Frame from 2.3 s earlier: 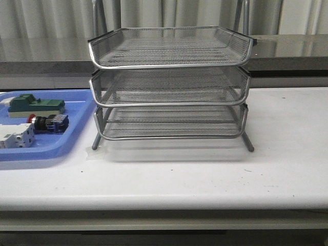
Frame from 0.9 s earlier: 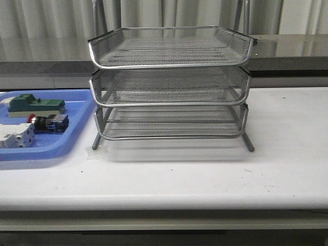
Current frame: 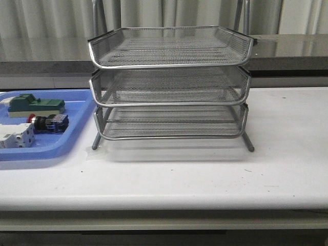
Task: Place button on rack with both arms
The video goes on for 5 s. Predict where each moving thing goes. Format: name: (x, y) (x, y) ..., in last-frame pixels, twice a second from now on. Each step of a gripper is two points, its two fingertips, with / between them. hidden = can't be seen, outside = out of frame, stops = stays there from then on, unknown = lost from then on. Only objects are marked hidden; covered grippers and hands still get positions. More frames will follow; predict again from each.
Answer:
middle silver mesh tray: (170, 86) (170, 86) (170, 86) (170, 86) (170, 86) (170, 88) (170, 91) (171, 100) (172, 108) (171, 113) (170, 117)
robot's right gripper: outside (321, 66)/outside (259, 79)/(284, 100) (234, 88)/(255, 105) (225, 100)/(239, 112) (229, 104)/(239, 113) (236, 122)/(247, 131) (251, 142)/(264, 152) (263, 155)/(278, 167) (258, 156)/(290, 179) (273, 119)/(316, 152)

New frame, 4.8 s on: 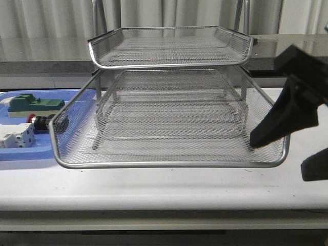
robot's right gripper: (261, 146)/(305, 176) (323, 101)/outside outside outside outside stops

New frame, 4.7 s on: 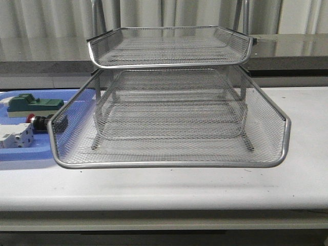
red-capped push button: (48, 124) (48, 124) (48, 124) (48, 124) (48, 124) (48, 124) (47, 124) (49, 101) (41, 44) (53, 13) (84, 9)
robot's left gripper: outside outside outside (27, 45)/(44, 59) (50, 95)/(58, 109) (52, 112)/(58, 127) (53, 125)/(57, 137) (55, 111)/(58, 118) (47, 41)/(54, 48) outside (101, 7)/(108, 12)

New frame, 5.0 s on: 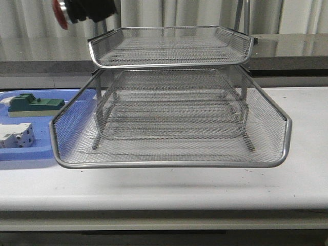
red-capped push button: (84, 9) (157, 69) (164, 90) (168, 94) (172, 101) (176, 110) stops
robot's left gripper: (101, 7)/(108, 12) (174, 69)/(184, 75) (180, 89)/(190, 96) (179, 89)/(192, 97) (178, 88)/(193, 97) (177, 87)/(195, 97) (105, 8)/(128, 8) outside outside outside outside

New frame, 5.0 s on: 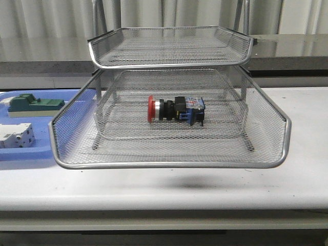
middle silver mesh tray: (170, 117) (170, 117) (170, 117) (170, 117) (170, 117) (170, 117) (170, 117) (170, 99) (170, 92) (170, 89) (170, 89)
red-capped push button: (176, 110) (176, 110) (176, 110) (176, 110) (176, 110) (176, 110) (176, 110) (175, 93) (174, 85) (173, 82) (173, 82)
robot's right gripper: outside outside outside (283, 88)/(283, 88) (201, 173)/(201, 173) (174, 221)/(174, 221) (169, 206)/(169, 206) (197, 156)/(197, 156) (194, 131)/(194, 131) (203, 127)/(203, 127) (318, 52)/(318, 52)

